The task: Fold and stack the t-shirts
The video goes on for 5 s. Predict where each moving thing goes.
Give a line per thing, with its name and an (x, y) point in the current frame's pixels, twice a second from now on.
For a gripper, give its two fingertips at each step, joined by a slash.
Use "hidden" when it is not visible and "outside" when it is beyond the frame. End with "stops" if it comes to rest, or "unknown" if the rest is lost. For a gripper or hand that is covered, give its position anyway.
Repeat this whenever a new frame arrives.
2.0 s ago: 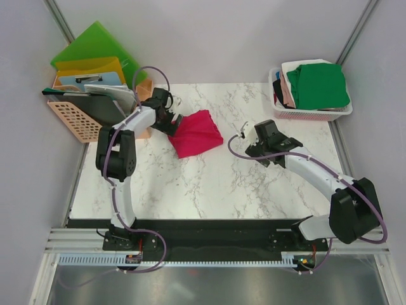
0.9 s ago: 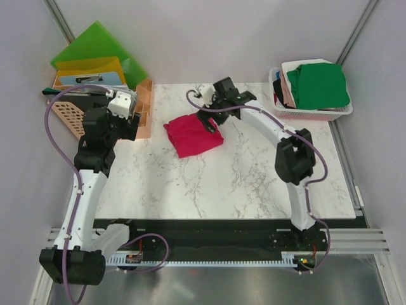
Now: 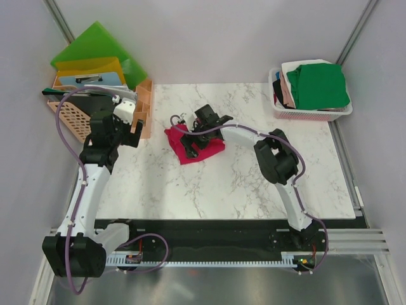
folded red t-shirt: (195, 141) (205, 178) (205, 179) (203, 177) (194, 166) (197, 168) (202, 170) (201, 166) stops
robot's left gripper: (114, 124)/(137, 132) (115, 126)/(138, 133) (118, 132)/(140, 139) (119, 132)/(141, 139) (120, 133)/(142, 141) (120, 133)/(141, 141) (121, 135)/(142, 143) (123, 138)/(144, 145) (125, 139)/(146, 147) stops
robot's right gripper: (188, 158)/(197, 145) (199, 192)/(207, 176) (199, 154)/(209, 134) (200, 174)/(209, 157) (187, 166)/(198, 151) (194, 168)/(208, 156) (198, 154)/(214, 141) (225, 142)/(237, 134) (221, 170)/(228, 162) (220, 162)/(228, 156) (222, 161)/(225, 158)

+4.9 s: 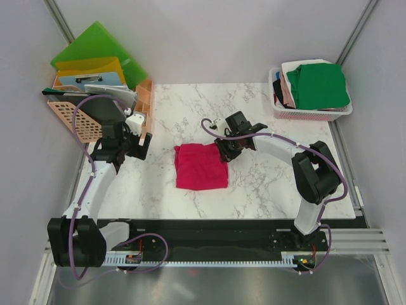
robot's right gripper: (222, 161)/(225, 158) (221, 166)/(231, 156) (220, 155)/(227, 148) (216, 158)/(222, 153) (219, 153)/(229, 146) (218, 147)/(225, 142) (218, 148)/(222, 145) (222, 147)/(222, 147) (223, 142)/(223, 142) (223, 148)/(233, 139) (196, 168)/(205, 151)

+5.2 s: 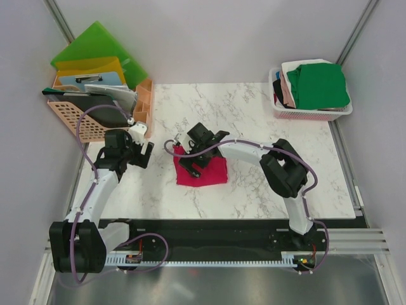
folded red t-shirt: (200, 164) (199, 162) (199, 162) (199, 162) (199, 162) (199, 162) (199, 162) (199, 162) (199, 162) (202, 163) (220, 163)
robot's left gripper: (129, 148)/(148, 156) (129, 151)/(147, 160) (108, 136)/(131, 144) (120, 137)/(141, 147) (115, 143)/(138, 151) (122, 139)/(141, 142) (155, 151)/(169, 157) (157, 150)/(171, 157) (149, 151)/(165, 158) (147, 152)/(163, 160) (146, 152)/(162, 160)
robot's right gripper: (192, 176)/(201, 160) (190, 173)/(199, 158) (253, 121)/(274, 104) (279, 134)/(300, 123) (286, 131)/(307, 125) (271, 130)/(291, 121) (234, 162)/(246, 152) (216, 177)/(224, 163) (189, 176)/(195, 161) (190, 179)/(196, 164) (208, 179)/(215, 165)

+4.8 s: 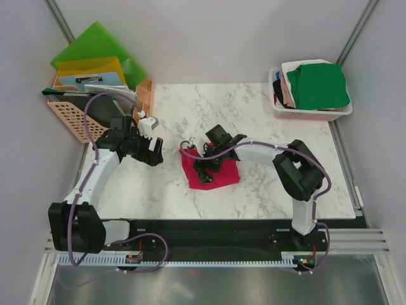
folded red t-shirt: (211, 166) (241, 156) (280, 152) (303, 150) (318, 147) (317, 159) (314, 172) (313, 175) (313, 175) (313, 175) (314, 171)
robot's right gripper: (201, 182)/(208, 168) (229, 165)/(239, 155) (263, 158)/(276, 152) (293, 153)/(309, 150) (299, 151)/(315, 147) (295, 168)/(310, 160) (297, 188)/(309, 176) (306, 152)/(325, 138) (312, 176)/(332, 167) (316, 186)/(337, 181) (316, 181)/(335, 178)

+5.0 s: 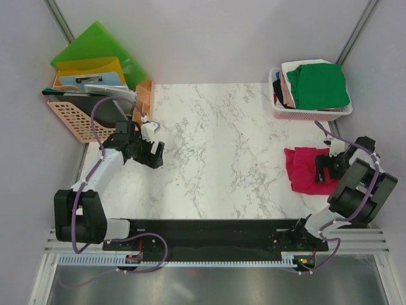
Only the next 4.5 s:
folded red t-shirt: (315, 171) (320, 158) stops
robot's left gripper: (146, 155)/(162, 163) (145, 155)/(162, 163) (144, 156)/(161, 164) (133, 138)/(153, 147) (130, 154)/(151, 155) (138, 149)/(158, 153) (138, 146)/(158, 151) (131, 128)/(152, 133) (128, 121)/(150, 127) (122, 129)/(145, 131)
robot's right gripper: (316, 180)/(335, 177) (321, 167)/(341, 165) (330, 150)/(353, 145) (289, 141)/(304, 136) (281, 143)/(301, 140) (275, 146)/(294, 142) (273, 149)/(292, 144) (278, 132)/(297, 127) (283, 118)/(305, 112) (278, 139)/(298, 135)

